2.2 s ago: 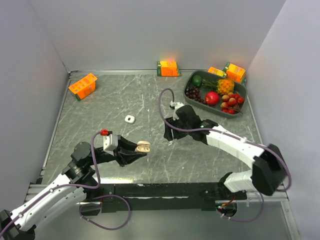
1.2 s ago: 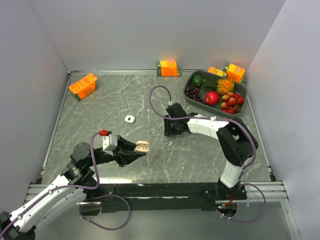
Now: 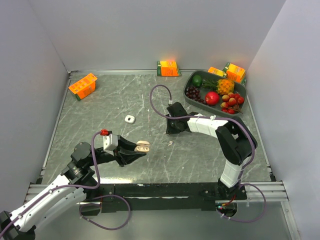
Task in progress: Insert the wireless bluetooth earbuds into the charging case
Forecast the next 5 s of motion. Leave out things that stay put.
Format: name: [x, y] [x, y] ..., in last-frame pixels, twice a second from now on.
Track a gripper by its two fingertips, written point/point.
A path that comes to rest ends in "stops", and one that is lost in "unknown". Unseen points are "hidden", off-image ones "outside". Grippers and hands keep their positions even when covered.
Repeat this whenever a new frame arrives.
beige charging case: [142, 146] [142, 146] [141, 144] [145, 140] [149, 137] [151, 139] stops
beige earbud: [166, 133] hidden hidden hidden [165, 128] [158, 135] hidden hidden hidden hidden hidden
robot's left gripper: [145, 147]/[146, 152] [145, 147]/[146, 152] [144, 145]/[145, 150] [145, 140]/[147, 145] [151, 139]/[152, 143] [153, 141]/[154, 145] stops
robot's right gripper: [168, 133]/[169, 132] [168, 133]/[170, 133] [172, 121]/[174, 121] [175, 118]/[177, 117] [167, 128]/[169, 126] [158, 136]/[160, 134] [153, 140]/[154, 137] [152, 141]/[153, 139] [152, 140]/[153, 138] [151, 141]/[152, 139] [150, 142]/[151, 140]

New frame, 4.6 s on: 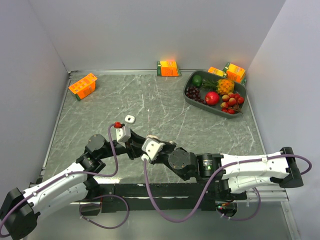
beige charging case: [151, 140] [151, 139] [150, 138] [150, 137] [150, 137] [149, 137] [148, 137] [146, 137] [141, 135] [138, 135] [137, 135]
beige earbud: hidden hidden [150, 138] [150, 138] [149, 138] [148, 138] [147, 139] [145, 139] [139, 137] [136, 137] [135, 137]
robot's left gripper: [153, 142]/[154, 146] [153, 141]/[154, 145] [152, 139]/[154, 144] [152, 139]/[153, 144] [152, 139]/[153, 143] [152, 139]/[153, 143] [152, 138]/[153, 143] [150, 138]/[152, 142] [142, 135]/[144, 139] stops
robot's right gripper: [151, 141]/[152, 139] [149, 142]/[151, 140] [146, 148]/[153, 136] [159, 131]/[167, 123] [158, 133]/[158, 133] [153, 139]/[153, 139] [151, 138]/[151, 138] [155, 133]/[155, 133] [169, 142]/[177, 139] [170, 143]/[178, 144] [169, 143]/[177, 144]

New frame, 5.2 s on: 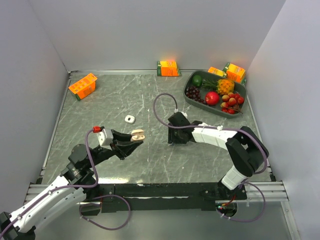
beige charging case: [138, 135] [138, 135] [138, 135] [138, 135] [138, 135] [141, 134] [145, 134] hidden hidden hidden [156, 134]
beige earbud: [135, 137] [135, 137] [135, 137] [136, 137] [136, 137] [139, 136] [143, 136] hidden hidden hidden [153, 135]
beige earbud: [170, 143] [170, 143] [170, 143] [170, 143] hidden hidden hidden hidden hidden hidden [161, 132]
robot's left gripper: [140, 136]/[143, 140] [140, 136]/[143, 140] [140, 136]/[142, 140] [140, 136]/[143, 141] [140, 136]/[143, 141] [144, 135]/[146, 139] [147, 135]/[149, 139] [152, 136]/[153, 140] [156, 139]/[157, 143] [157, 139]/[158, 142] [158, 138]/[159, 141]
robot's right gripper: [169, 141]/[177, 142] [169, 140]/[176, 140] [169, 142]/[174, 141] [171, 141]/[173, 141] [175, 131]/[177, 131] [173, 118]/[175, 117] [167, 123]/[169, 120] [158, 130]/[160, 128] [162, 126]/[163, 124] [161, 129]/[163, 127] [161, 132]/[163, 129]

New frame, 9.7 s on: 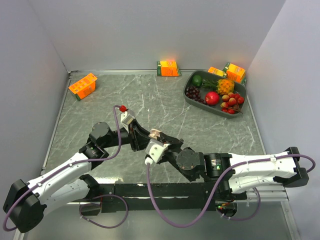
beige charging case: [155, 134] [155, 134] [155, 135] [155, 136] [155, 136] [155, 136] [155, 135] [155, 134] [151, 134] stops
beige earbud: [152, 134] [152, 135] [152, 135] [152, 136] [152, 136] [152, 136] [152, 136] [152, 135] [149, 135] stops
beige earbud: [158, 134] [157, 135] [157, 136] [157, 137] [157, 138] [157, 138] hidden hidden [154, 136] stops
robot's left gripper: [157, 138]/[158, 142] [157, 139]/[158, 142] [157, 139]/[158, 142] [157, 140]/[158, 143] [157, 140]/[158, 143] [157, 140]/[158, 143] [157, 139]/[158, 143] [157, 138]/[158, 141] [152, 139]/[153, 143] [151, 137]/[152, 142] [153, 138]/[155, 142]
robot's right gripper: [158, 135]/[159, 133] [159, 134]/[160, 131] [159, 136]/[160, 134] [159, 136]/[160, 134] [158, 137]/[159, 134] [158, 139]/[160, 135] [156, 141]/[161, 130] [163, 127]/[174, 113] [167, 111]/[173, 107] [158, 122]/[158, 122] [154, 126]/[154, 126]

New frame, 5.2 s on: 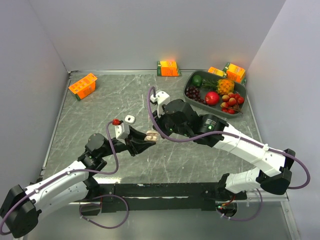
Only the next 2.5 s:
beige charging case: [151, 136] [151, 137] [152, 132] [153, 121] [153, 118] [151, 121]
robot's left gripper: [154, 137]/[155, 142] [154, 137]/[155, 141] [153, 130]/[156, 133] [151, 124]/[154, 123] [154, 122]/[157, 120] [151, 123]/[161, 118]
robot's right gripper: [153, 127]/[153, 127] [153, 132]/[153, 132] [170, 119]/[173, 117] [174, 127]/[179, 125] [175, 127]/[180, 125] [178, 126]/[184, 124]

